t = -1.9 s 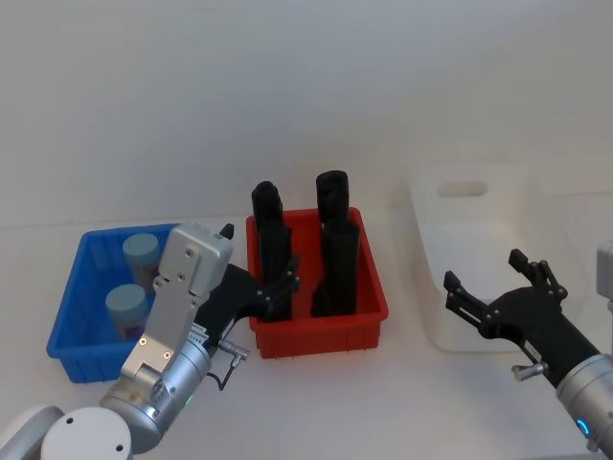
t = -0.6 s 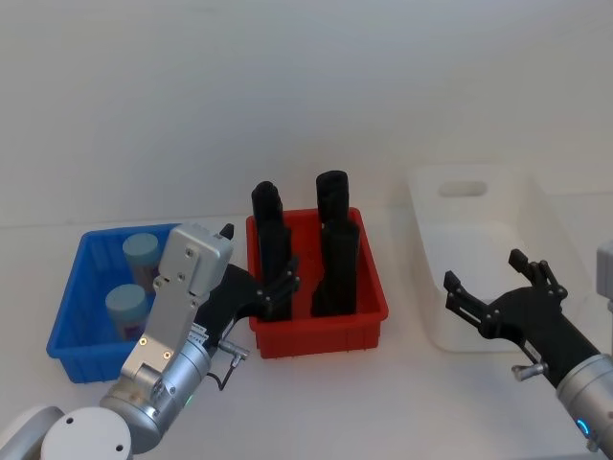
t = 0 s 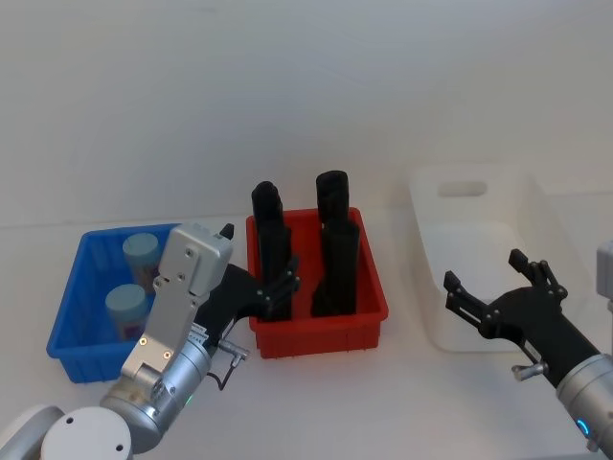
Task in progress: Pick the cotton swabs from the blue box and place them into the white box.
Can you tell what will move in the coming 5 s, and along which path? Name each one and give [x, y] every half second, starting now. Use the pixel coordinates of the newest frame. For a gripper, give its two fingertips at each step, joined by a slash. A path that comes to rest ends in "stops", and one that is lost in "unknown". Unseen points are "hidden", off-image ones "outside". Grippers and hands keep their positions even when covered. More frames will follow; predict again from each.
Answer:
cotton swab jar with light blue lid: [129, 312] [129, 312] hidden hidden [129, 312] [129, 312] [131, 311] [134, 309] [140, 292] [156, 262] [188, 238]
robot's left gripper: [229, 232]/[291, 261] [217, 224]/[278, 250] [182, 235]/[241, 253] [134, 258]/[192, 269] [103, 278]/[161, 286] [98, 294]/[154, 299] [99, 301]/[153, 306] [113, 298]/[149, 302] [117, 278]/[153, 284] [131, 235]/[168, 245] [166, 209]/[201, 223]

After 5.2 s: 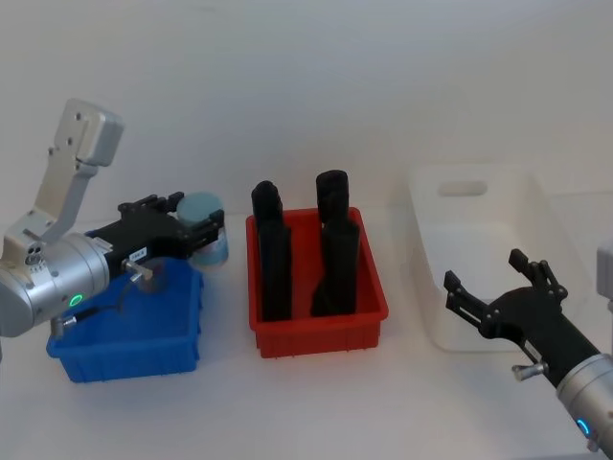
cotton swab jar with light blue lid: [203, 231] [253, 228] [277, 229] [285, 231] stops
robot's left gripper: [183, 203]/[218, 220] [235, 196]/[265, 218] [261, 194]/[289, 219] [269, 194]/[296, 219] stops
robot's right gripper: [449, 278]/[511, 256] [449, 278]/[511, 256] [443, 279]/[505, 256] [408, 288]/[464, 256] [361, 298]/[411, 254] [325, 296]/[369, 244] [318, 286]/[361, 235] [306, 281]/[347, 233] [289, 272]/[327, 226] [277, 264]/[308, 226] [273, 258]/[297, 229]

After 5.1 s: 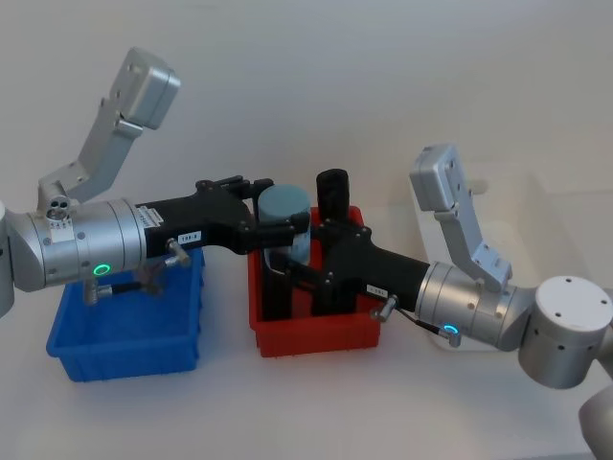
cotton swab jar with light blue lid: [285, 230] [293, 227] [342, 215] [408, 201] [470, 203] [501, 216] [503, 272] [480, 305] [467, 304] stops
robot's right gripper: [273, 258]/[296, 229] [282, 254]/[306, 226] [330, 241]/[357, 217] [392, 224]/[423, 206] [455, 219]/[489, 207] [484, 237]/[519, 229] [480, 244]/[526, 233] [476, 235]/[532, 221] [490, 204]/[550, 188] [503, 182]/[568, 166] [500, 188]/[565, 171]

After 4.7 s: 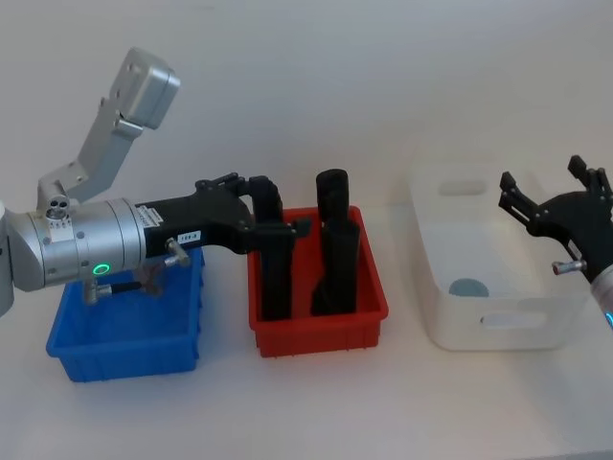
robot's left gripper: [264, 188]/[305, 227] [261, 195]/[305, 234] [255, 205]/[304, 243] [247, 216]/[301, 251] [237, 226]/[296, 258] [230, 233]/[292, 262] stops
robot's right gripper: [505, 179]/[570, 162] [488, 207]/[553, 189] [458, 261]/[520, 239] [448, 278]/[511, 256] [449, 278]/[511, 256] [449, 278]/[511, 256] [449, 278]/[511, 256] [449, 278]/[511, 256] [449, 278]/[511, 256] [447, 277]/[509, 255] [424, 271]/[480, 245]

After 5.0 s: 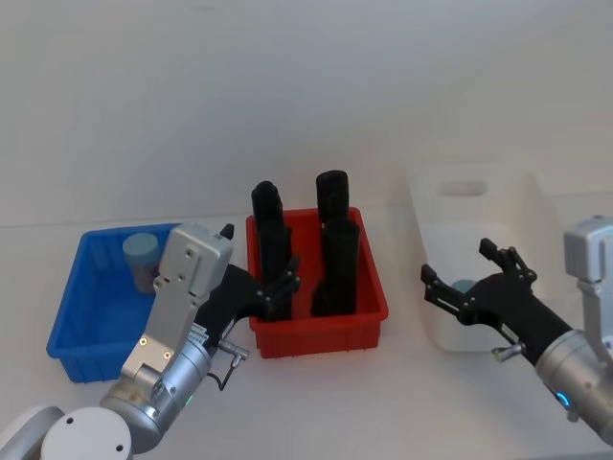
black roll with a label band: [337, 268] [337, 268] [337, 268] [337, 268] [336, 268] [337, 260] [358, 224] [379, 188] [431, 188] [464, 205] [456, 233]
robot's right gripper: [424, 271]/[480, 245] [379, 259]/[427, 229] [349, 248]/[392, 217] [326, 244]/[366, 214] [309, 246]/[334, 225] [309, 239]/[324, 226] [318, 189]/[333, 178] [357, 146]/[374, 136] [422, 140]/[441, 133] [464, 162]/[484, 156] [461, 181]/[493, 171]

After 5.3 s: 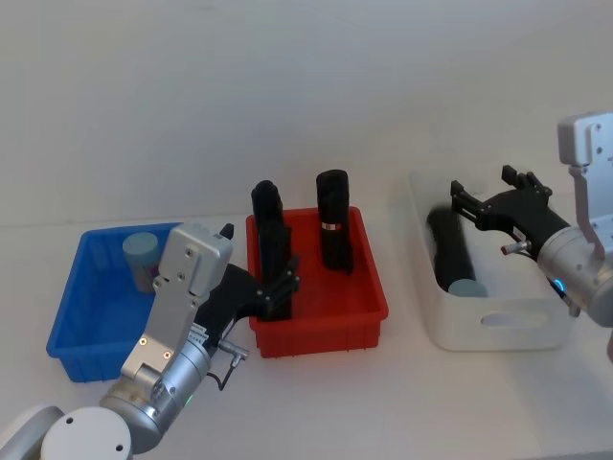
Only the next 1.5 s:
black roll with a label band: [451, 250] [490, 253] [505, 257] [505, 257]

